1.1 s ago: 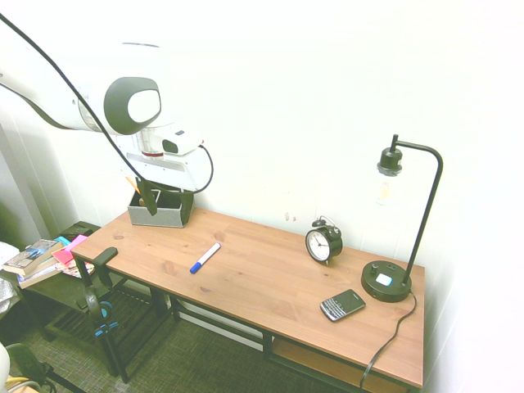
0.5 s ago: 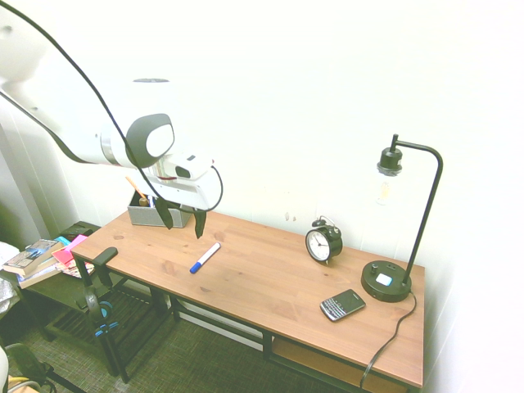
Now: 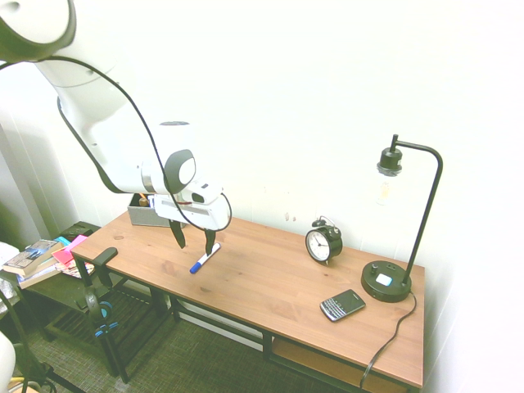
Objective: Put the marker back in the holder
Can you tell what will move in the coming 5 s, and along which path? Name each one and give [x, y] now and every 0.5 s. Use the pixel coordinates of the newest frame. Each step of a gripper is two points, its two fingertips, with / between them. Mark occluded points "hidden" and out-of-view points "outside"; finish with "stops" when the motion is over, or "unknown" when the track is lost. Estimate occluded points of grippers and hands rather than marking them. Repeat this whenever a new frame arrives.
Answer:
white marker with blue cap: [206, 258] [206, 258] [205, 258] [204, 257] [204, 257] [166, 211] [158, 199] [156, 196] [156, 194] [162, 206] [163, 208]
gripper: [208, 251]/[184, 244] [211, 256]/[188, 250] [209, 258]/[189, 252] [203, 261]/[194, 258] [199, 260]/[197, 259] [168, 219]/[166, 218] [141, 193]/[140, 191] [147, 193]/[147, 191] [152, 193]/[152, 191] [157, 196]/[156, 191] [172, 188]/[163, 177]

